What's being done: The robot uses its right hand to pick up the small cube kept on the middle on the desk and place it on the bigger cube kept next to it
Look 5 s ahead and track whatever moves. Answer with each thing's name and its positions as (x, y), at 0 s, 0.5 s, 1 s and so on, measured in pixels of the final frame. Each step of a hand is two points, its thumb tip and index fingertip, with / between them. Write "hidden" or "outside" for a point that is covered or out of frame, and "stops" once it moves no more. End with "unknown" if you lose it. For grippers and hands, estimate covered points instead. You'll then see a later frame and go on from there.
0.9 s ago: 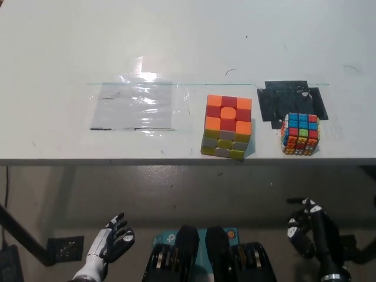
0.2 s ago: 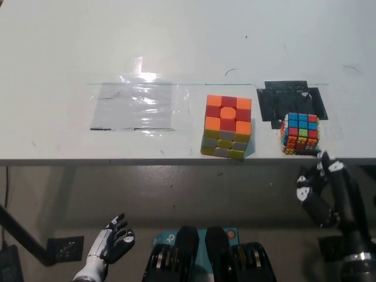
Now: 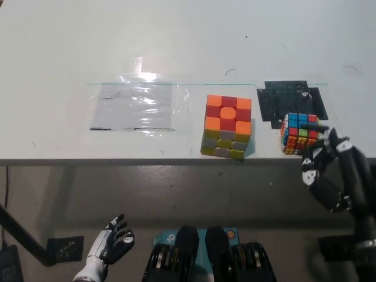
small Rubik's cube: (300, 134) (300, 134) (300, 134) (300, 134) (298, 134) (287, 135) (292, 126) (303, 117) (302, 116) (296, 111) (286, 96)
left robot hand: (129, 230)/(123, 214) (128, 231)/(123, 216) (128, 231)/(123, 216) (128, 228)/(122, 213) (128, 225)/(122, 209) (129, 218)/(123, 202) (129, 217)/(123, 202) stops
right robot hand: (307, 145)/(300, 126) (288, 143)/(291, 92) (274, 145)/(276, 85) (280, 139)/(279, 85) (281, 140)/(277, 92) (269, 151)/(269, 105) (269, 135)/(271, 97) (280, 121)/(289, 100) (281, 124)/(289, 99) (276, 123)/(284, 95) (262, 103)/(268, 83)

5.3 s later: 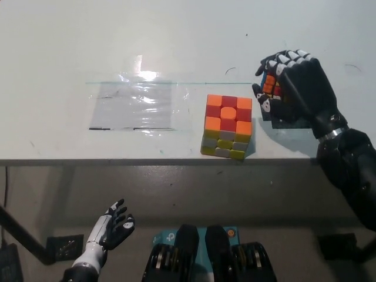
small Rubik's cube: (280, 83) (261, 80) (248, 87) (237, 97) (230, 102) (229, 101) (228, 99) stops
left robot hand: (130, 214)/(123, 199) (130, 215)/(124, 200) (130, 216)/(124, 200) (130, 216)/(124, 200) (131, 216)/(124, 200) (132, 216)/(125, 200) (132, 216)/(125, 200) (132, 216)/(125, 201) (131, 222)/(124, 207) (130, 226)/(124, 211) (129, 226)/(123, 211)
right robot hand: (254, 85)/(257, 74) (235, 81)/(237, 71) (222, 89)/(224, 80) (212, 99)/(212, 85) (204, 103)/(201, 82) (204, 108)/(201, 78) (206, 120)/(201, 70) (201, 133)/(194, 77) (201, 129)/(194, 60) (250, 135)/(261, 58) (300, 187)/(325, 132)

